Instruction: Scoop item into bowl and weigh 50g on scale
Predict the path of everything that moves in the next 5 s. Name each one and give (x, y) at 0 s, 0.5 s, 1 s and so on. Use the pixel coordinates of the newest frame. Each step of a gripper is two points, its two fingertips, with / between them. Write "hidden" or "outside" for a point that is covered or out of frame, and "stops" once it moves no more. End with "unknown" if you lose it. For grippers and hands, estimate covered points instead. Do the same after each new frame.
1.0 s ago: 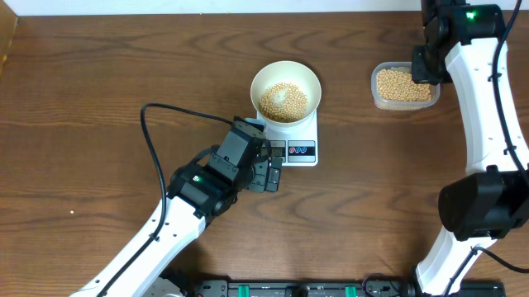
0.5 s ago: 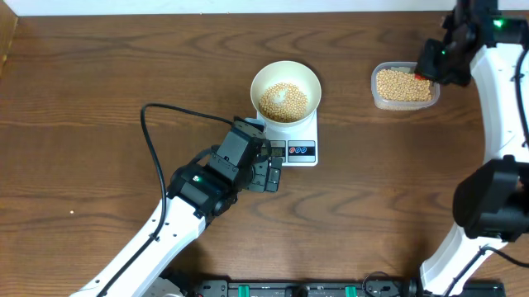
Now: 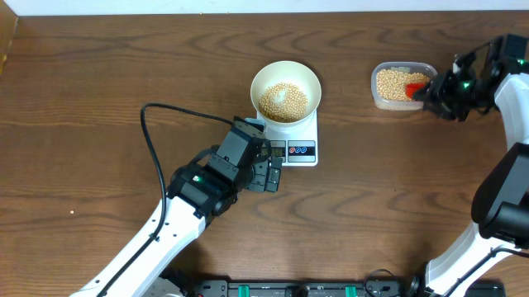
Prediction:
robot's right gripper: (413, 96)/(422, 105) (418, 81)/(443, 103) (420, 113)/(463, 117) (431, 139)/(486, 131) (418, 137)/(476, 122) (401, 159)/(453, 148) (393, 167)/(442, 158) stops

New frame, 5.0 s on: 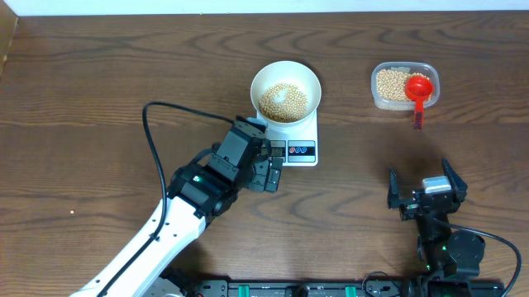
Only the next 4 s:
robot's left gripper: (237, 152)/(277, 165) (162, 125)/(207, 121) (117, 145)/(163, 132) (127, 163)/(170, 154) (138, 169)/(183, 166) stops

